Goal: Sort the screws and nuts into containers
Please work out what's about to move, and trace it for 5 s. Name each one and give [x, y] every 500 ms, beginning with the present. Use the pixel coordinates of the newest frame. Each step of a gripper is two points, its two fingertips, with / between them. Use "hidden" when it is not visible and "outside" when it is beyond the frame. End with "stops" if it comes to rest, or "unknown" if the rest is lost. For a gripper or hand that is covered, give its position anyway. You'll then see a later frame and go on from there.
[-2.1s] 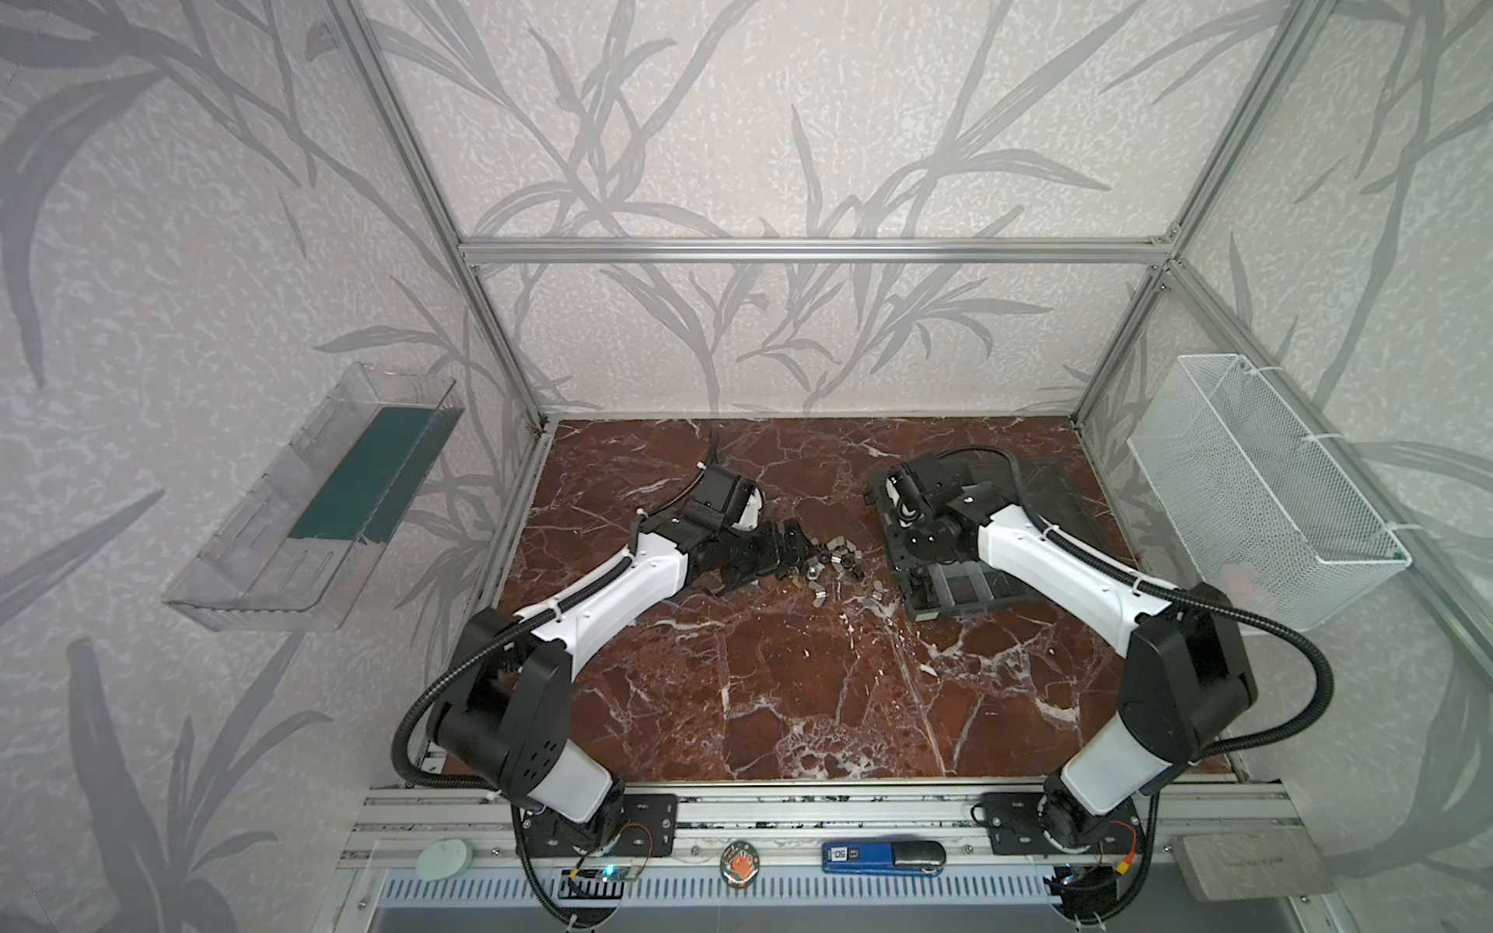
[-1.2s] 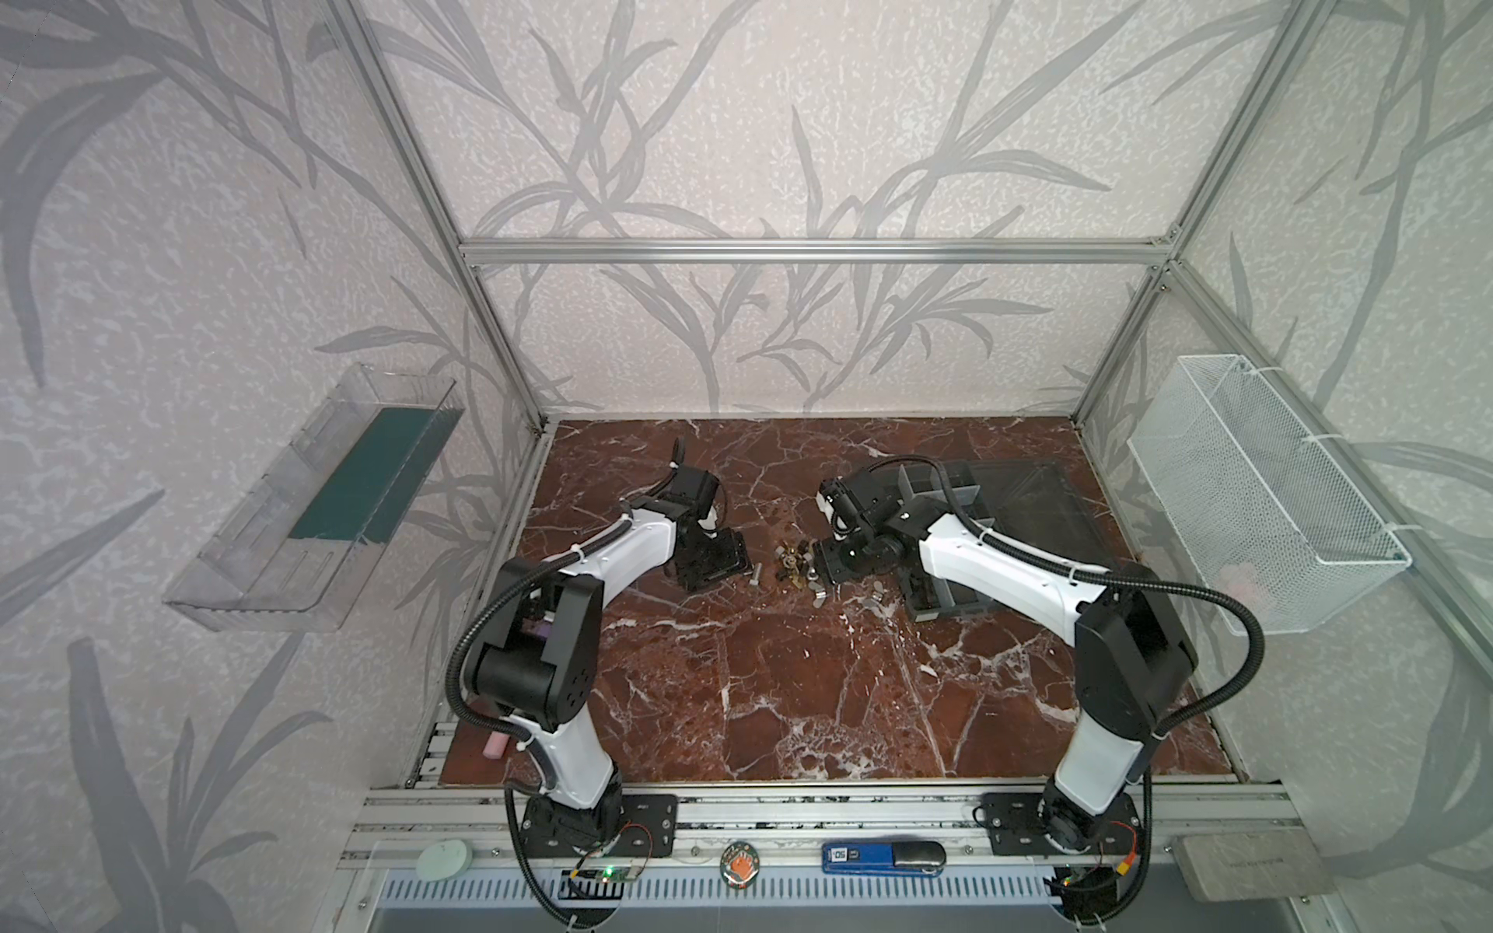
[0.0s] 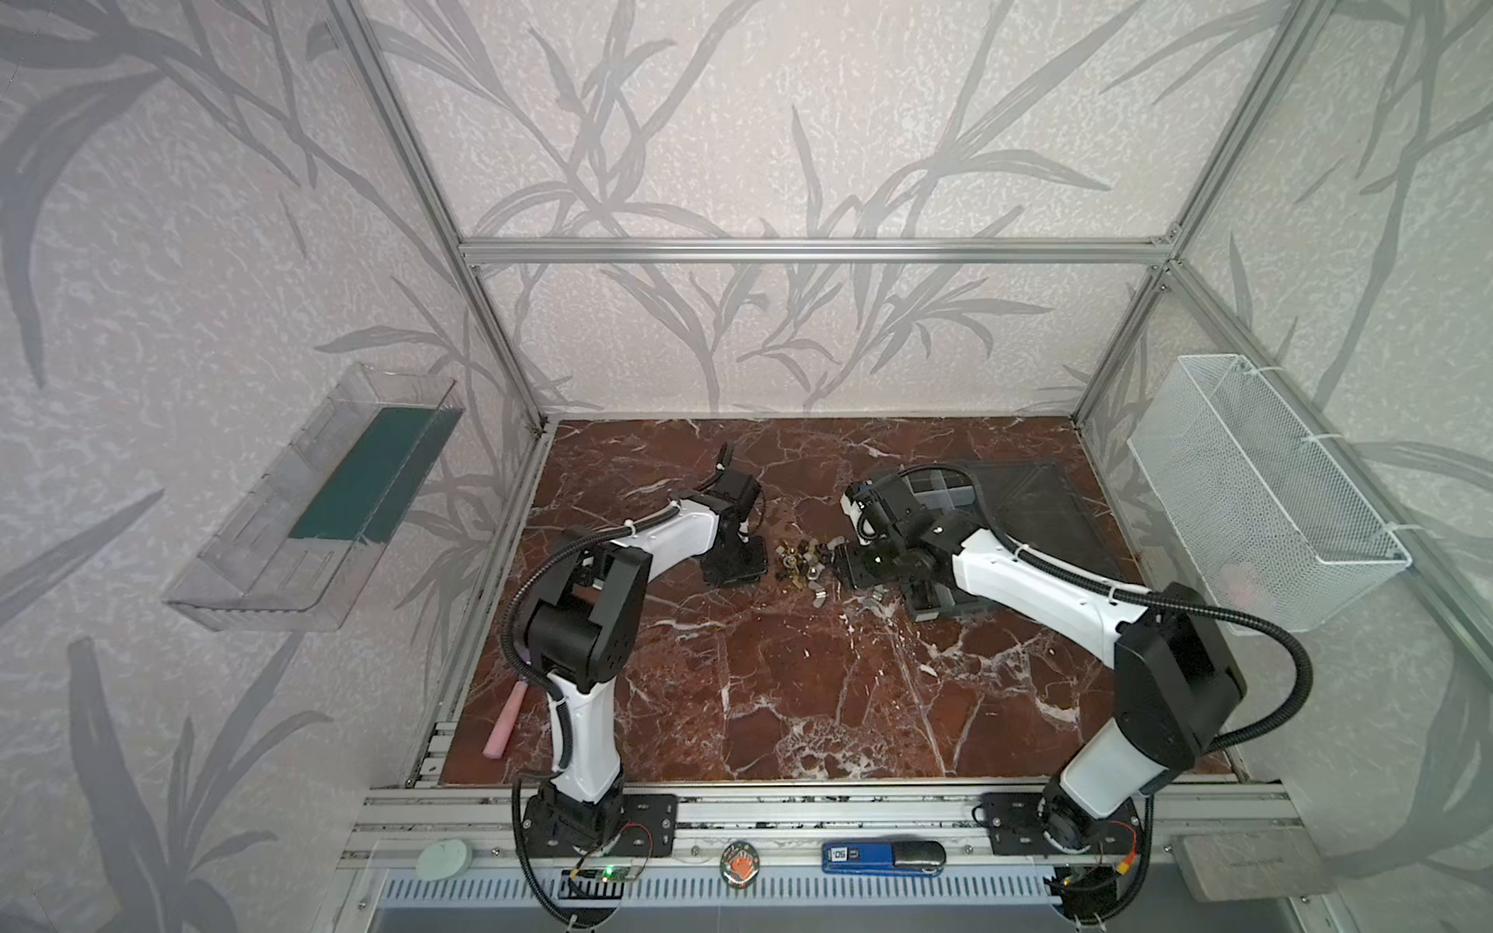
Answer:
robot's left gripper: [746, 584]/[759, 581] [760, 588]/[770, 587] [826, 508]/[836, 507] [880, 503]/[888, 502] [900, 504]/[908, 503] [892, 509]/[915, 507] [875, 469]/[923, 468] [770, 490]/[829, 487] [702, 551]/[763, 550] [725, 559]/[780, 551] [738, 558]/[791, 549]
robot's right gripper: [833, 571]/[864, 565] [850, 564]/[881, 559] [904, 543]/[937, 544] [947, 542]/[984, 548] [953, 553]/[990, 560] [951, 556]/[987, 564] [939, 553]/[975, 560] [867, 558]/[901, 555] [825, 557]/[857, 552] [841, 569]/[869, 562] [849, 559]/[869, 554]

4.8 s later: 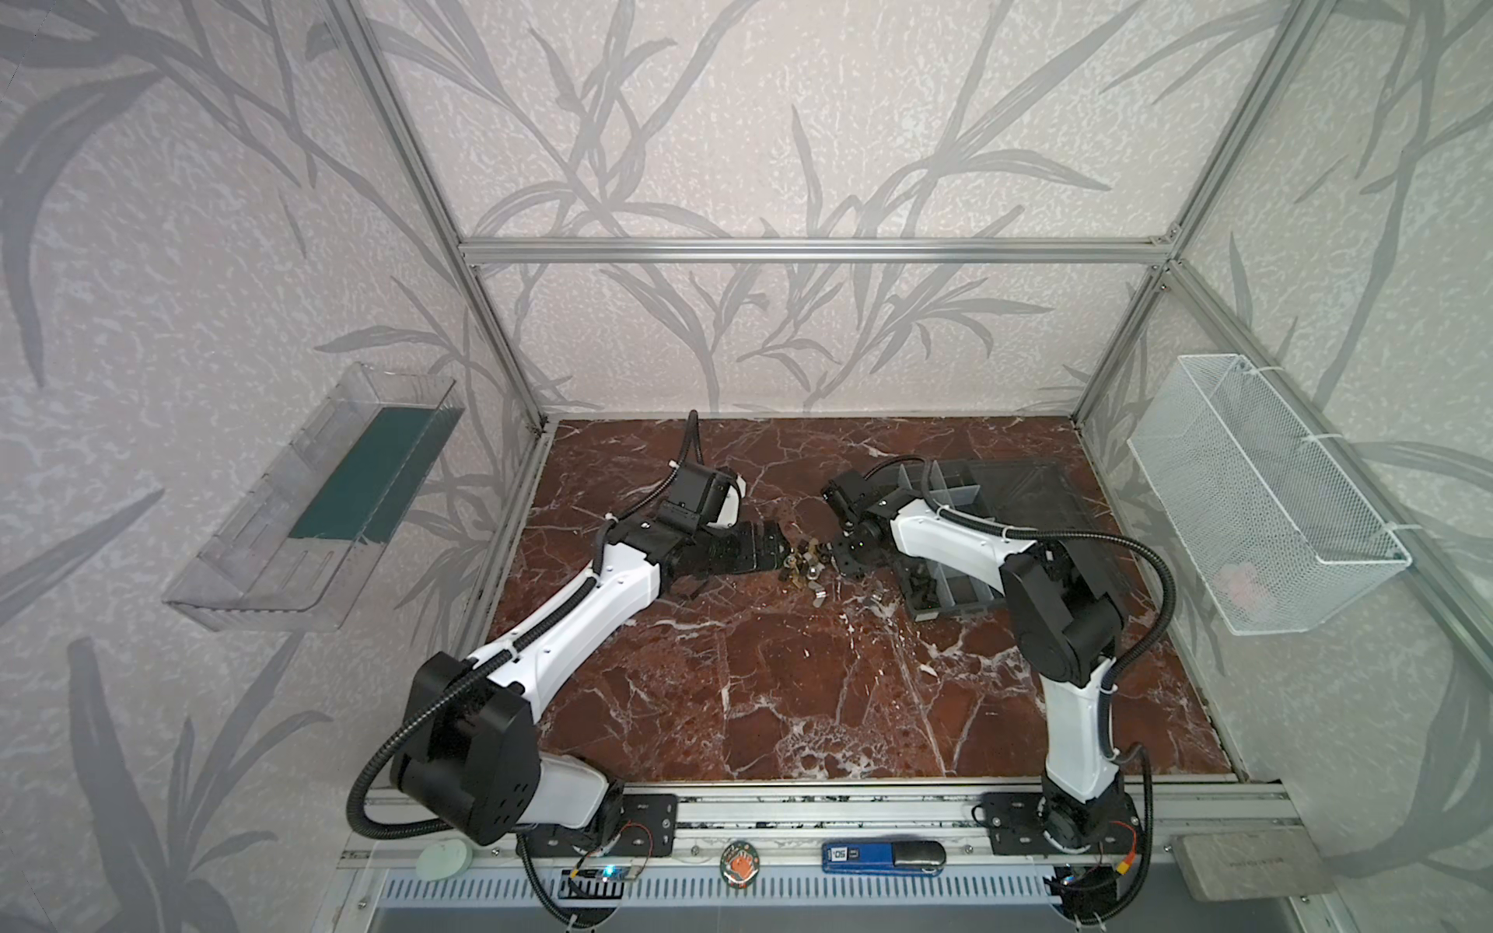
robot's left gripper: [736, 558]/[789, 549] [741, 558]/[793, 548] [741, 557]/[791, 546] [745, 556]/[795, 544] [765, 524]/[813, 509] [784, 530]/[832, 517] [792, 531]/[840, 519] [793, 531]/[841, 519] [781, 538]/[828, 525] [747, 554]/[789, 530] [737, 559]/[776, 532]
robot's right gripper: [846, 563]/[869, 557] [853, 556]/[867, 552] [858, 555]/[866, 553] [860, 547]/[866, 546] [897, 498]/[904, 498] [953, 536]/[960, 536] [968, 576]/[976, 576] [958, 583]/[978, 584] [906, 547]/[927, 545] [832, 566]/[854, 560] [809, 579]/[830, 573]

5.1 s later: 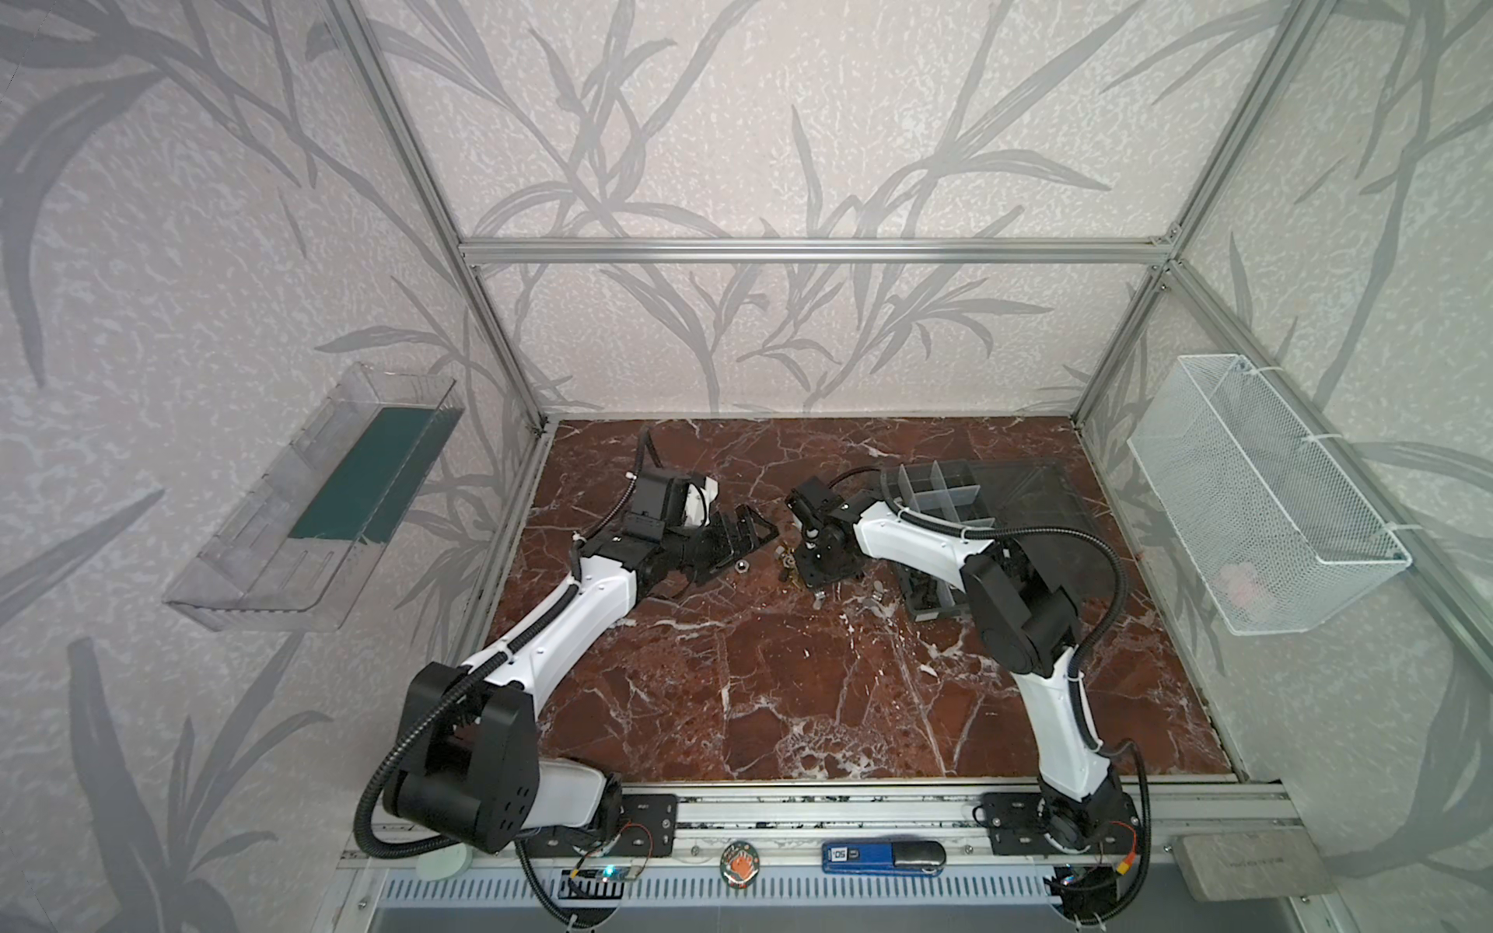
silver hex nut: [819, 592] [814, 585] hidden hidden [961, 590] [961, 591] [960, 592] [959, 592] hidden hidden hidden
robot's left gripper: [736, 558]/[775, 531] [735, 557]/[773, 529] [736, 555]/[774, 527] [754, 553]/[792, 526] [761, 552]/[800, 527] [761, 553]/[800, 527] [743, 543]/[779, 514] [714, 560]/[745, 524] stops
robot's right gripper: [807, 581]/[827, 574] [804, 578]/[820, 573] [814, 572]/[826, 568] [895, 553]/[909, 551] [960, 581]/[975, 580] [952, 578]/[978, 577] [862, 530]/[895, 522] [780, 539]/[809, 530] [764, 560]/[789, 552] [766, 556]/[785, 550] [778, 556]/[786, 554]

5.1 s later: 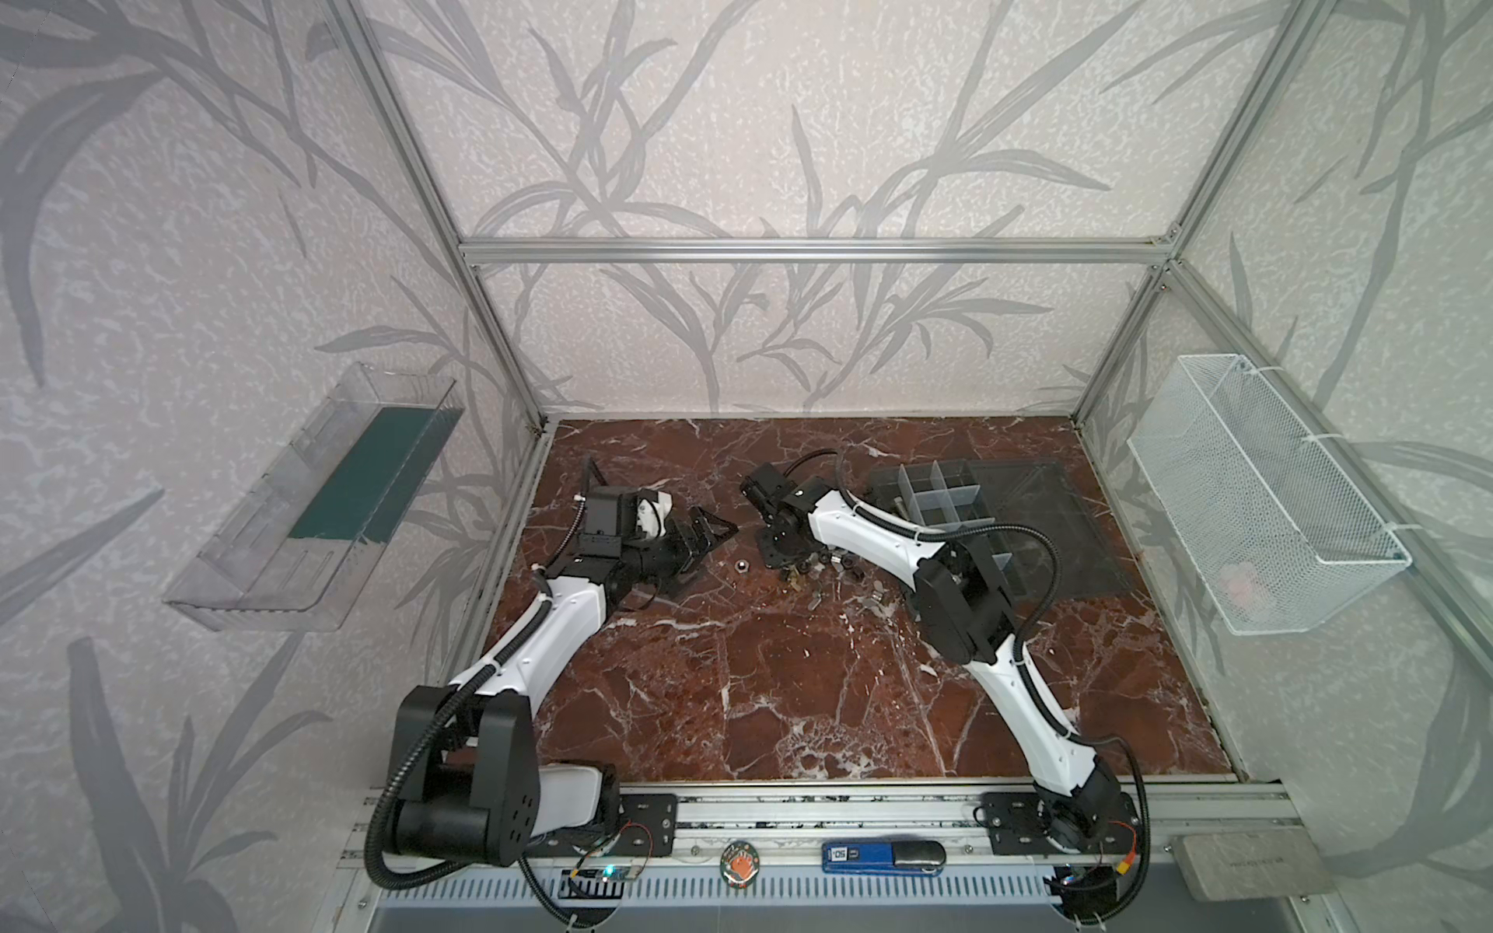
robot's left gripper: [707, 566]/[735, 529] [715, 568]/[745, 532] [750, 562]/[783, 531] [757, 559]/[791, 529] [756, 560]/[791, 530] [745, 554]/[778, 521] [700, 570]/[724, 528] [687, 581]/[702, 534] [686, 583]/[700, 536] [688, 584]/[704, 538] [722, 564]/[746, 525]
robot's right gripper: [779, 556]/[786, 554] [801, 547]/[808, 545] [911, 558]/[919, 557] [966, 578]/[975, 578] [959, 577]/[977, 577] [894, 549]/[926, 544] [764, 566]/[800, 553] [729, 570]/[759, 557] [726, 572]/[746, 563] [740, 570]/[751, 564] [802, 537]/[815, 531]

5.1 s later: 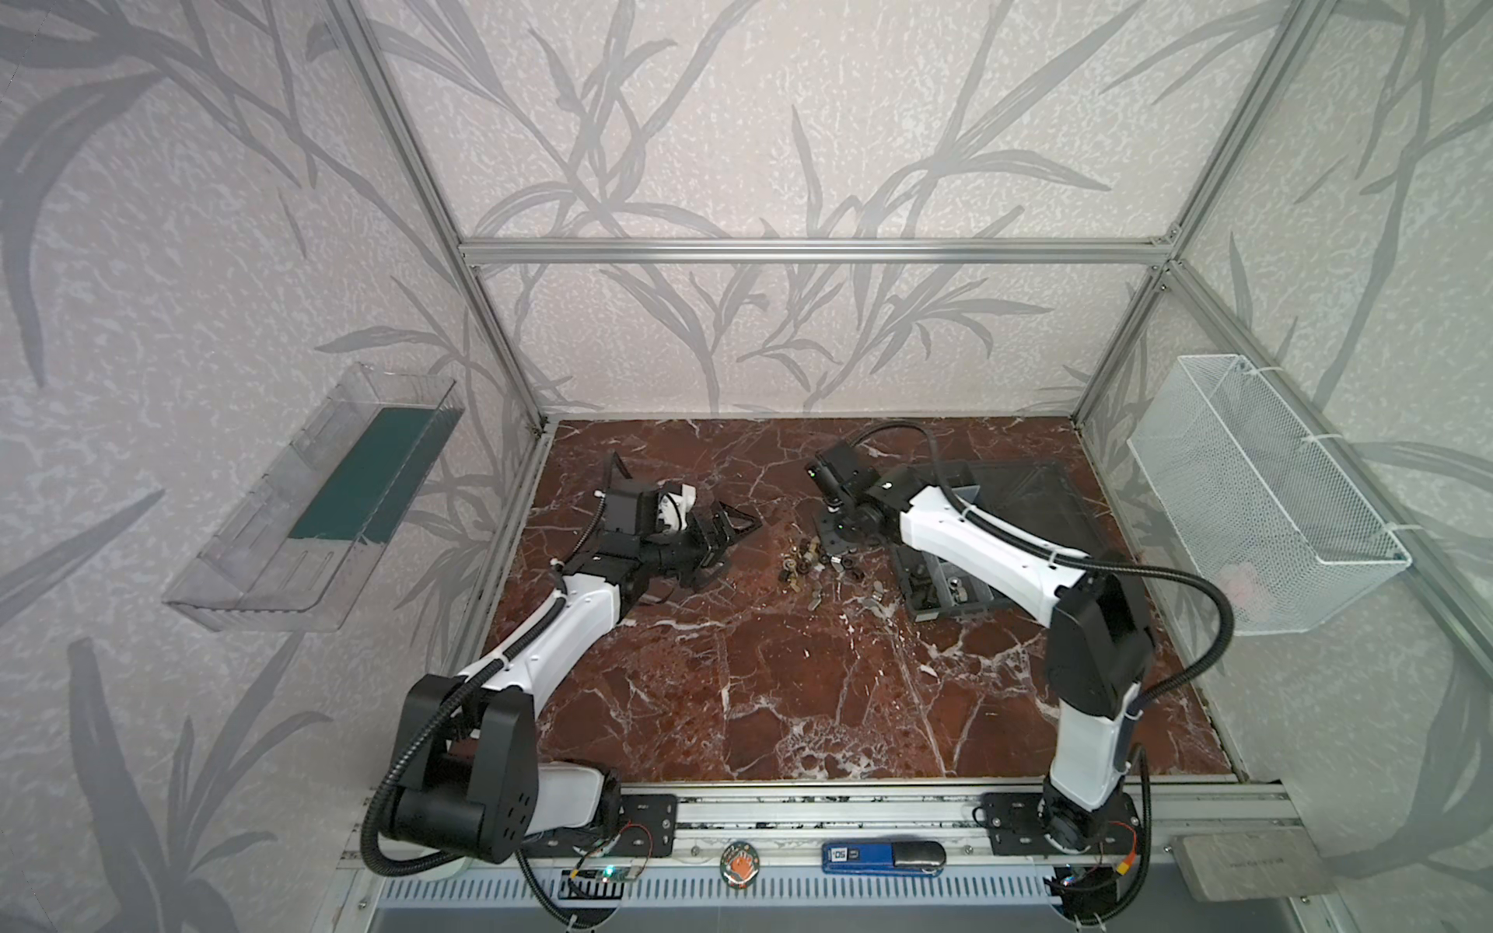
robot's left gripper: [733, 560]/[760, 523] [769, 563]/[800, 529] [773, 561]/[805, 528] [772, 563]/[804, 530] [766, 564]/[799, 531] [745, 570]/[774, 533] [745, 569]/[773, 533] [745, 570]/[773, 533] [746, 571]/[774, 534] [747, 569]/[775, 532] [766, 563]/[797, 529]
robot's right gripper: [832, 533]/[845, 529] [954, 569]/[969, 568] [957, 585]/[972, 584] [953, 580]/[979, 579] [893, 547]/[925, 543] [828, 556]/[855, 549] [829, 563]/[846, 557] [832, 557]/[842, 553] [837, 559]/[848, 554] [840, 560]/[848, 556] [898, 521]/[907, 518]

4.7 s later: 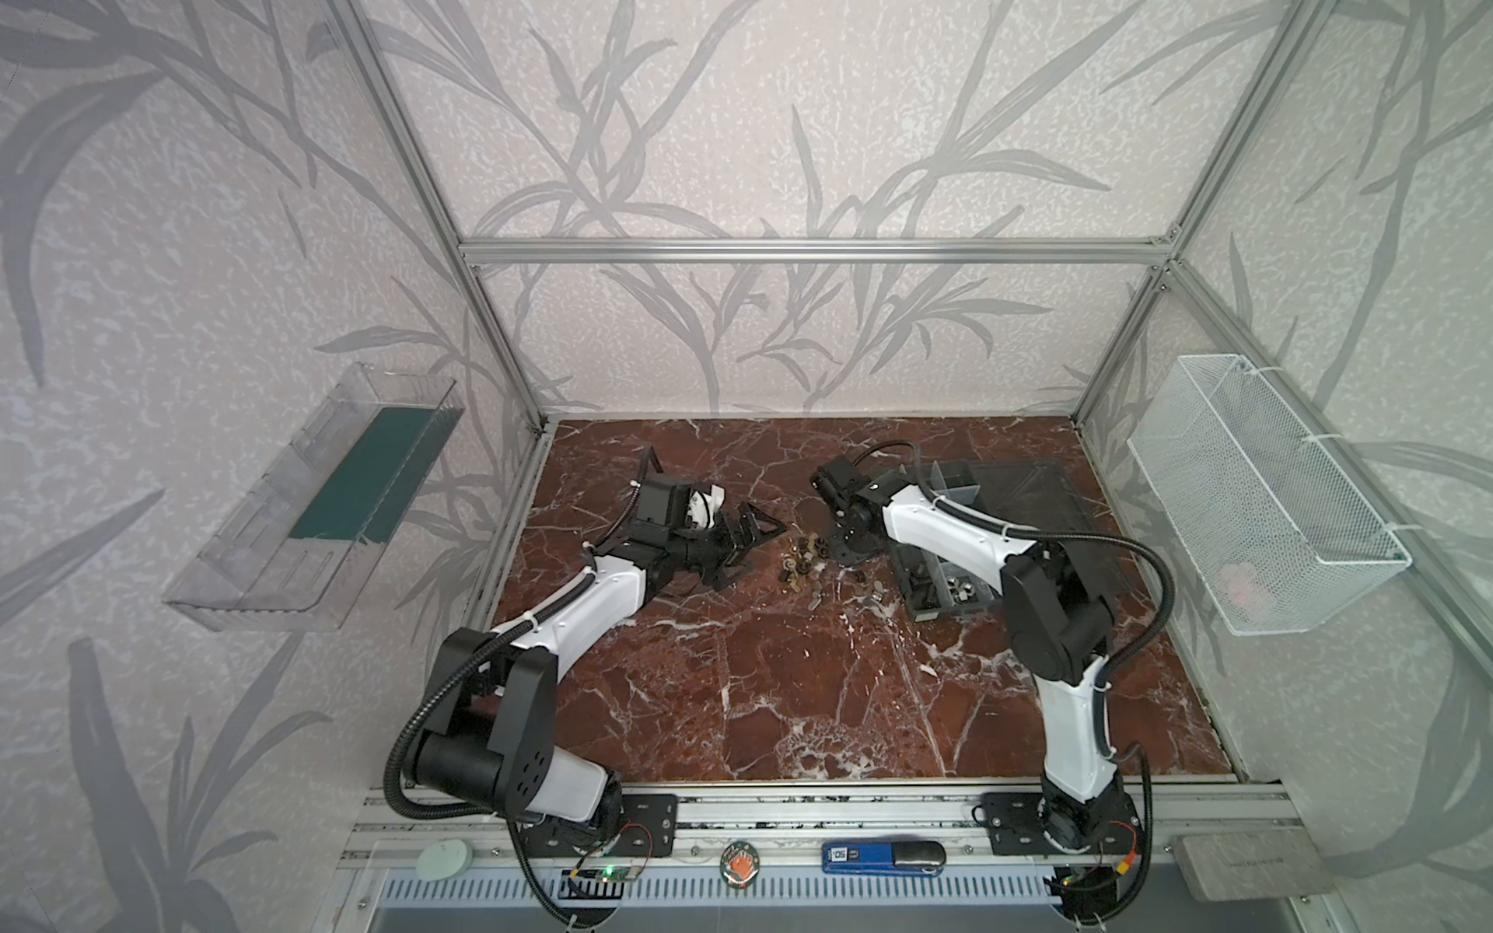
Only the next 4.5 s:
robot's right gripper: [853, 551]/[862, 547] [928, 528]/[938, 527] [939, 541]/[950, 540] [937, 541]/[955, 540] [875, 523]/[902, 518] [824, 528]/[856, 521] [820, 538]/[849, 534] [828, 534]/[849, 531] [845, 546]/[865, 542] [842, 541]/[863, 538]

